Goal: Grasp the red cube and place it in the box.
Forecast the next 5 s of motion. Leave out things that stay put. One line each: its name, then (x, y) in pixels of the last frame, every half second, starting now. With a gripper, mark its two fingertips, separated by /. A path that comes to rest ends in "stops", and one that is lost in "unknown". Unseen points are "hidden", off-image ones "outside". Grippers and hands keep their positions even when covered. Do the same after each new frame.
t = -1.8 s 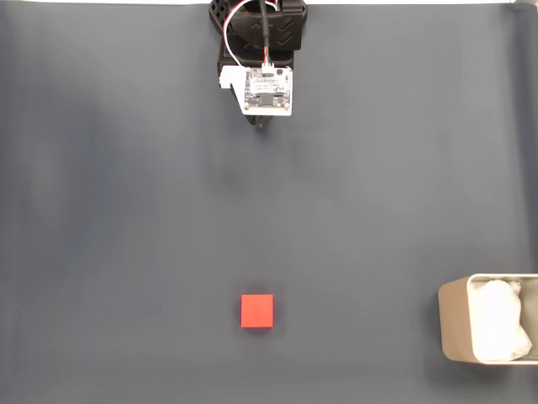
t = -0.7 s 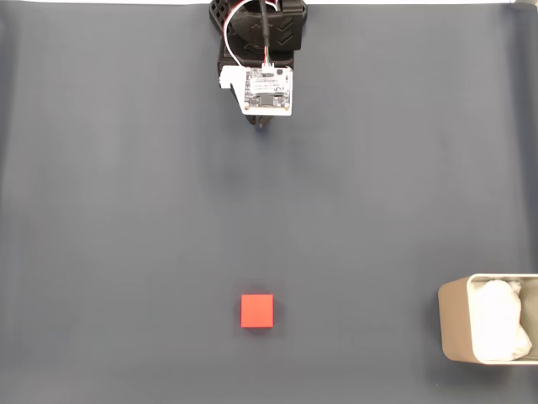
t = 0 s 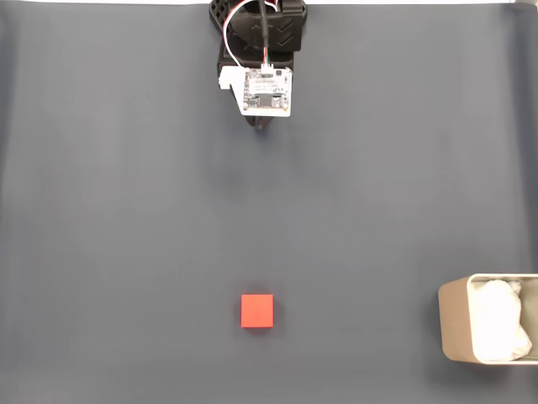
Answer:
black robot gripper: (253, 126)/(260, 129) (253, 156)/(261, 158) (254, 168)/(265, 170) (255, 186)/(270, 188) (248, 210)/(293, 215) (240, 235)/(319, 241) (239, 265)/(330, 268) (240, 292)/(332, 294) (240, 311)/(332, 313) (239, 315)/(331, 318) (239, 310)/(329, 312)

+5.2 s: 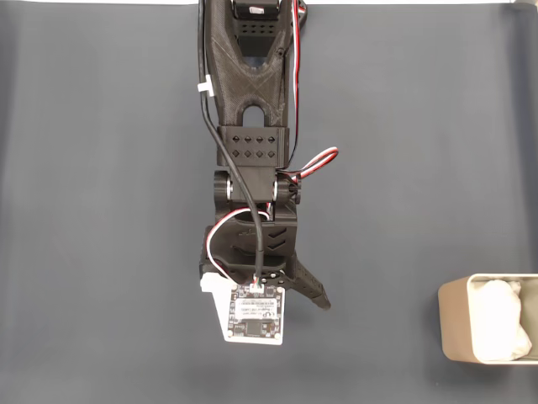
red cube: hidden hidden hidden hidden hidden hidden hidden (354, 311) (453, 306) (487, 307) (517, 305)
black robot gripper: (239, 307)/(328, 308) (239, 308)/(319, 315) (241, 309)/(305, 313) (243, 310)/(291, 311) (245, 311)/(277, 310) (251, 311)/(285, 308) (258, 311)/(294, 307) (332, 315)/(374, 302) (434, 312)/(478, 291) (471, 316)/(509, 292) (503, 316)/(536, 288)

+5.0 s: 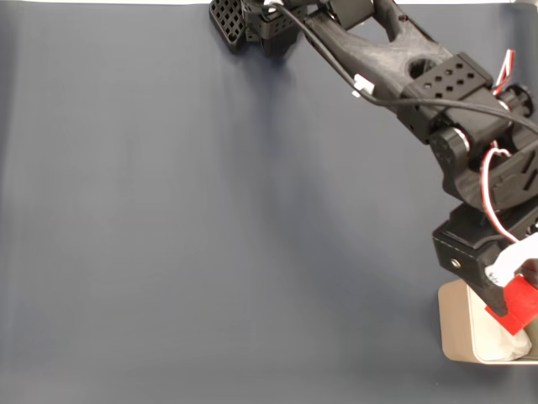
red cube: (517, 305) (525, 305) (530, 307) (511, 318) (495, 323) (493, 318) stops
black robot gripper: (503, 316)/(536, 288) (512, 316)/(536, 288) (517, 318)/(536, 287) (519, 319)/(536, 276) (519, 320)/(536, 270) (518, 319)/(536, 274) (511, 320)/(536, 297) (406, 337)/(424, 330) (312, 288)/(324, 287) (254, 205)/(265, 207) (254, 173)/(263, 175)

